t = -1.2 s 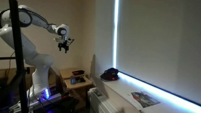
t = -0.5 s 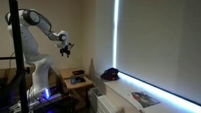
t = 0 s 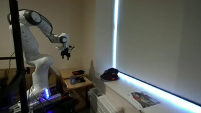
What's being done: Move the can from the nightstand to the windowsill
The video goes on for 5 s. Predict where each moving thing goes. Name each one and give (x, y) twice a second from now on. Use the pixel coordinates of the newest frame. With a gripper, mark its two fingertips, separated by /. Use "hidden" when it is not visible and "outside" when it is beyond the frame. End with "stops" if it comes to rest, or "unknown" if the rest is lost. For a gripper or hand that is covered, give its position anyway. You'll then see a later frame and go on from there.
blue can: (73, 80) (73, 80) (73, 80) (73, 80) (73, 80) (73, 80) (73, 80) (73, 80) (74, 80) (79, 75) (83, 67)
gripper: (68, 60)/(64, 59) (71, 70)/(68, 68) (72, 72)/(71, 71) (72, 74)/(71, 72) (73, 77)/(73, 76) (72, 79)/(72, 77) (73, 80)/(73, 79) (73, 81)/(73, 79) (74, 80)/(74, 79) (79, 75)/(79, 72) (83, 67)/(83, 64)

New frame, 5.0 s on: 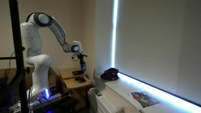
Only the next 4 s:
blue can: (83, 67) (91, 68) (98, 69) (102, 72) (105, 75) (110, 77) (112, 80) (114, 81) (116, 81)
gripper: (83, 67)/(83, 64) (81, 63)/(81, 60) (94, 68)/(95, 66) (101, 69)/(103, 67) (103, 75)/(106, 73) (110, 76)/(114, 74) (109, 79)/(113, 77) (112, 81)/(117, 79) (113, 81)/(119, 79)

